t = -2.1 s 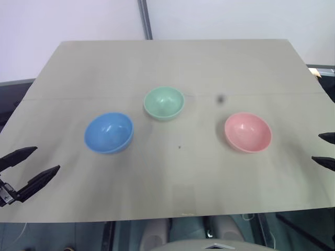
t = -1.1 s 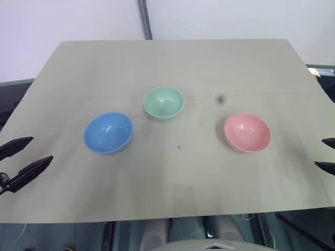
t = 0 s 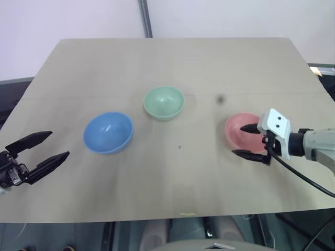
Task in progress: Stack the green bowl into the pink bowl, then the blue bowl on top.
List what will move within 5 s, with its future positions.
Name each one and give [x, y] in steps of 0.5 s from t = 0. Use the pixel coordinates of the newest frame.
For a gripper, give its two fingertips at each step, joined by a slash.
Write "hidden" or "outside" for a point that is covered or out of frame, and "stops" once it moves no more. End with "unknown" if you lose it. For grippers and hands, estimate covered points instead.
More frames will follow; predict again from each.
pink bowl: [248, 132] [249, 132] [248, 128] [234, 127] [197, 128] [180, 133] [180, 138] stops
left gripper: [52, 132]/[70, 152] [54, 131]/[70, 151] [56, 129]/[66, 153] [56, 134]/[60, 161] [58, 133]/[61, 161] [58, 133]/[61, 161] [58, 130]/[61, 158] [71, 121]/[74, 149] [100, 106]/[100, 133] [129, 90]/[127, 117] [152, 93]/[146, 117]
right gripper: [240, 129]/[231, 151] [237, 138]/[231, 150] [237, 137]/[232, 143] [226, 137]/[221, 143] [193, 144]/[190, 151] [182, 139]/[180, 151] [193, 117]/[191, 139] [224, 100]/[221, 123] [239, 101]/[235, 123] [253, 102]/[249, 124] [259, 101]/[253, 123]

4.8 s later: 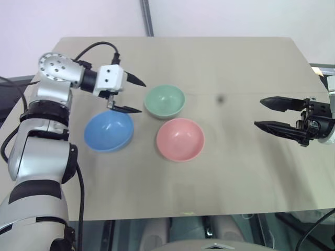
green bowl: [164, 103] [164, 103] [164, 103] [164, 103] [173, 74] [184, 82] [180, 114] [180, 132] [179, 136] stops
blue bowl: [108, 133] [108, 133] [106, 132] [104, 132] [103, 132] [103, 132] [103, 132] [103, 132] [103, 132] [103, 132] [102, 135]
left gripper: [146, 86]/[142, 111] [161, 103]/[152, 124] [163, 112]/[158, 124] [161, 115]/[161, 121] [169, 90]/[171, 98] [175, 102]/[177, 110] [171, 130]/[169, 137] [180, 129]/[166, 144] [173, 106]/[156, 133] [117, 129]/[101, 158] [104, 153]/[90, 180]
right gripper: [260, 101]/[254, 122] [258, 101]/[252, 123] [259, 102]/[253, 123] [260, 103]/[254, 124] [260, 104]/[253, 126] [260, 105]/[254, 126] [260, 105]/[254, 126] [261, 105]/[254, 126] [261, 106]/[254, 127] [260, 106]/[255, 127] [263, 101]/[266, 127]

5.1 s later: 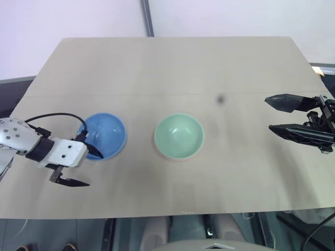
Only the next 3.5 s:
blue bowl: [102, 136] [105, 132] [110, 128] [153, 69] [172, 107] [178, 132] stops
left gripper: [104, 158]/[90, 185] [114, 143]/[104, 164] [106, 141]/[108, 149] [148, 90]/[151, 99] [162, 128]/[160, 133] [168, 118]/[150, 139] [111, 74]/[115, 100] [61, 127]/[73, 147]
right gripper: [264, 100]/[269, 127] [265, 99]/[268, 125] [265, 99]/[267, 125] [265, 100]/[267, 125] [269, 100]/[270, 125] [268, 101]/[269, 126] [276, 102]/[278, 125] [311, 127]/[308, 146]

